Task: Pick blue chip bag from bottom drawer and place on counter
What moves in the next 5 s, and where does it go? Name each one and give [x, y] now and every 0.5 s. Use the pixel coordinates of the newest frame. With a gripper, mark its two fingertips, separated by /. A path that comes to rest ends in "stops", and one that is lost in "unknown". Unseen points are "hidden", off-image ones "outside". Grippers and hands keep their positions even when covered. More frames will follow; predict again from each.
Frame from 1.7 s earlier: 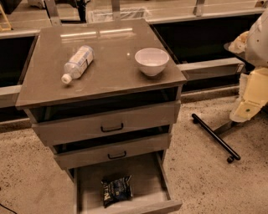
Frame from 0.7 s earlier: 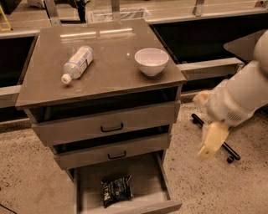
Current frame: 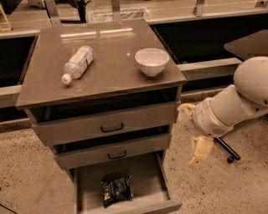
blue chip bag: [117, 191] [117, 191] [117, 191] [117, 191] [117, 191] [117, 191] [117, 191] [117, 191] [117, 191] [116, 192] [114, 195]
robot gripper: [178, 109]/[192, 163] [144, 123]/[154, 177] [126, 141]/[132, 194] [124, 144]/[131, 193] [121, 154]/[130, 198] [117, 168]/[129, 206] [114, 181]/[127, 212] [122, 179]/[128, 212] [126, 176]/[125, 209] [125, 176]/[122, 204] [122, 180]/[120, 201]

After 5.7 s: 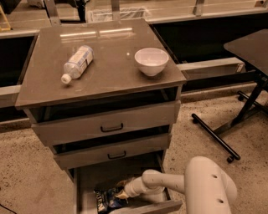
blue chip bag: [111, 200] [111, 193] [111, 187] [113, 181] [119, 173] [124, 155] [126, 130] [128, 114] [129, 112] [117, 92] [112, 72]
robot gripper: [117, 185]/[116, 196] [120, 181]/[119, 190] [122, 177]/[121, 185] [126, 174]/[126, 181] [133, 166]/[133, 173] [138, 147]/[139, 155] [140, 119]/[140, 126] [141, 98]/[142, 106] [142, 95]/[143, 103] [129, 72]/[131, 81] [120, 50]/[124, 59]

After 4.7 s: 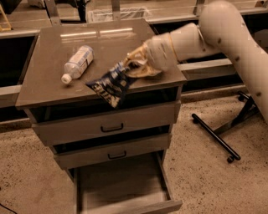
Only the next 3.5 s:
blue chip bag: [113, 85] [112, 66] [115, 48] [121, 32] [127, 15] [132, 30] [137, 44] [137, 43]
robot gripper: [124, 64]/[126, 74] [119, 44]/[122, 51] [120, 28]/[124, 35] [126, 15]/[129, 21] [131, 3]/[134, 8] [136, 1]/[138, 18] [141, 0]/[143, 28] [149, 0]/[149, 23]

